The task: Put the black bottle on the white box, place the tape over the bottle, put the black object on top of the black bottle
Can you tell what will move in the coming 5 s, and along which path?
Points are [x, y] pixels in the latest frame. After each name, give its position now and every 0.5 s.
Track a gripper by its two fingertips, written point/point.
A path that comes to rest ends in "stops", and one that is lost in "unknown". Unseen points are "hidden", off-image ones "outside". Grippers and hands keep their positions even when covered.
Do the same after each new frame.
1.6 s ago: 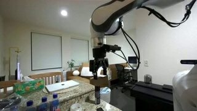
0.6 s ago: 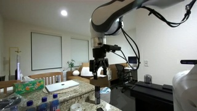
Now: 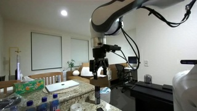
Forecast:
black spray bottle: [98, 95] [98, 95] [98, 95] [98, 95] [98, 95] [98, 95] [97, 95] [95, 94] [93, 94] [88, 83] [72, 84]
gripper: [105, 75]/[96, 79] [98, 73]/[90, 78] [102, 80]/[94, 84] [104, 75]/[96, 77] [103, 78]/[94, 80] [101, 83]/[93, 85] [105, 88]/[96, 89] [104, 89]/[96, 91] [97, 89]/[91, 90] [92, 78]/[87, 79] [78, 73]/[72, 75]

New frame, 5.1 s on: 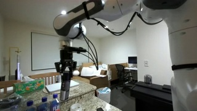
black spray bottle: [65, 87] [55, 104] [57, 105] [60, 104] [63, 103] [65, 103] [66, 103] [67, 104] stops
gripper: [71, 77]/[64, 79] [60, 95]/[50, 99] [65, 97]/[55, 101] [67, 96]/[57, 99] [68, 96]/[59, 98] [70, 95]/[61, 98] [71, 95]/[62, 97] [72, 95]/[63, 98] [71, 96]/[62, 98] [73, 93]/[59, 96] [74, 87]/[59, 89]

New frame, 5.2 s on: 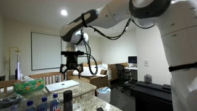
clear tape roll: [76, 108] [76, 108] [76, 108] [76, 108] [76, 108] [76, 108] [76, 108] [78, 108] [81, 108] [76, 100] [60, 85]
gripper: [78, 79]/[65, 80] [99, 73]/[89, 73] [102, 87]/[92, 90] [95, 97]/[86, 101] [89, 99]/[80, 104] [89, 102]/[79, 106] [89, 103]/[79, 108] [90, 106]/[85, 109] [88, 108]/[86, 109] [85, 99]/[83, 99] [70, 84]/[69, 84]

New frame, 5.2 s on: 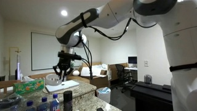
clear tape roll: [54, 80] [43, 77] [59, 77] [67, 84] [69, 89] [69, 89] hidden hidden hidden hidden hidden
gripper: [62, 81]/[60, 81] [54, 79]/[51, 79] [70, 79]/[67, 79] [77, 86]/[75, 86] [78, 91]/[76, 91] [79, 91]/[76, 91] [77, 91]/[75, 91] [78, 89]/[70, 89] [81, 86]/[67, 86] [92, 81]/[80, 80] [106, 88]/[95, 89]

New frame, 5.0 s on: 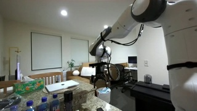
gripper: [106, 88]/[95, 89] [113, 99]/[103, 102] [105, 102]/[95, 106] [103, 104]/[93, 109] [104, 106]/[93, 110] [108, 110]/outside outside outside outside outside [105, 108]/outside

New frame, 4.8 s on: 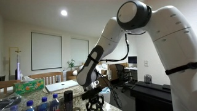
gripper: outside [108, 106]/[103, 109] [109, 108]/outside outside outside outside outside outside outside outside outside

